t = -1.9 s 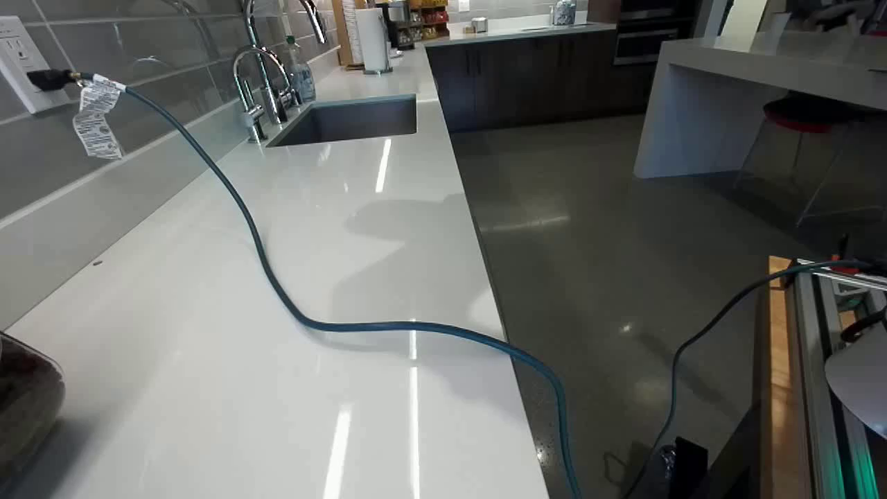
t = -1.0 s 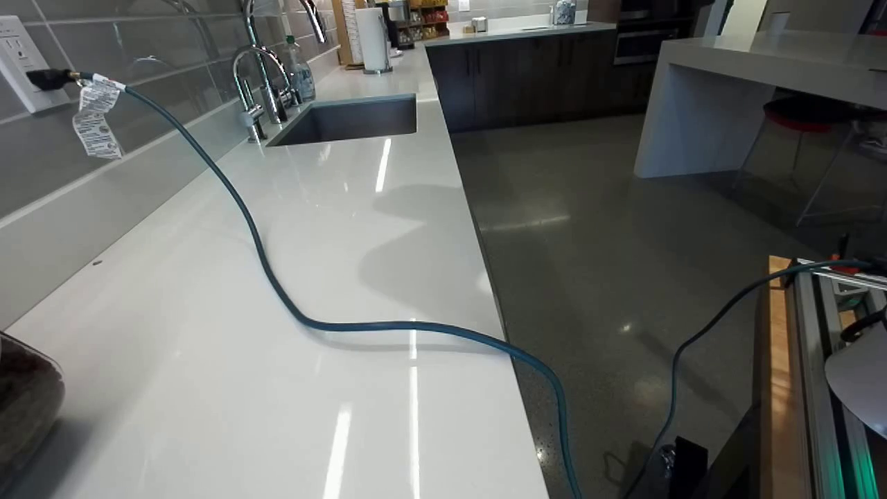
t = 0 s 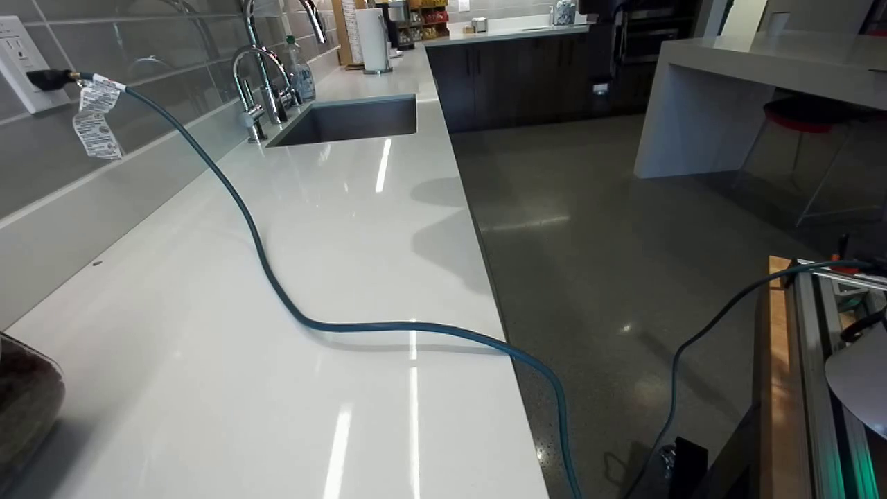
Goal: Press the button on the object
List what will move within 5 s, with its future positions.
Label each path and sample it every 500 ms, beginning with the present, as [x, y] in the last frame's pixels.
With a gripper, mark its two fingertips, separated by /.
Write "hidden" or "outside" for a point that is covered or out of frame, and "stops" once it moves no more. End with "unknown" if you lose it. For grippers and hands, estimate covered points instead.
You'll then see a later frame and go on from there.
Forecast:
gripper: [610, 95]/[602, 112] [610, 97]/[602, 113] [585, 107]/[577, 125] [561, 146]/[562, 164] [546, 176]/[553, 194] [544, 183]/[551, 202] [536, 190]/[548, 211] [524, 203]/[538, 226] [517, 214]/[529, 232] [511, 225]/[514, 231] [502, 232]/[502, 233]

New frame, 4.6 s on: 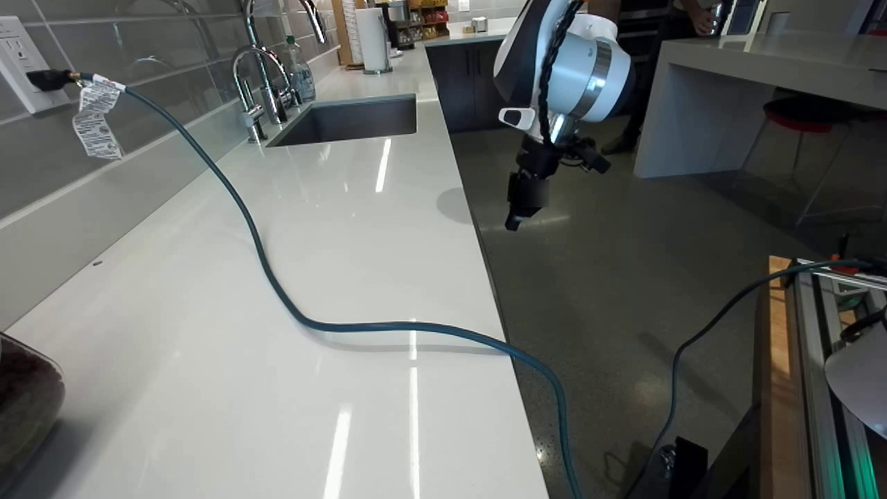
gripper: [510, 228]/[512, 230] [500, 233]/[500, 233] [492, 235]/[492, 235] stops

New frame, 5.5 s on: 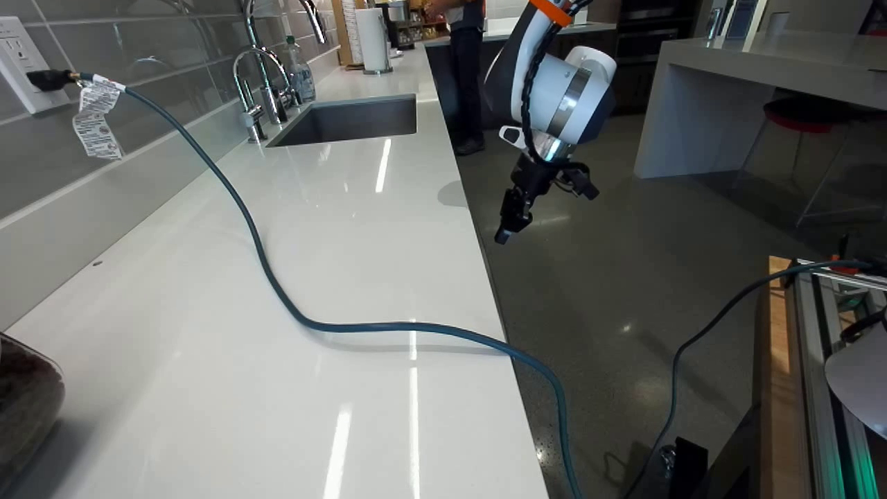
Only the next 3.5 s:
gripper: [499, 241]/[500, 242] [517, 232]/[521, 246] [532, 218]/[540, 240] [538, 207]/[547, 229] [546, 193]/[555, 214] [551, 184]/[560, 205] [553, 179]/[562, 201] [552, 175]/[562, 198]

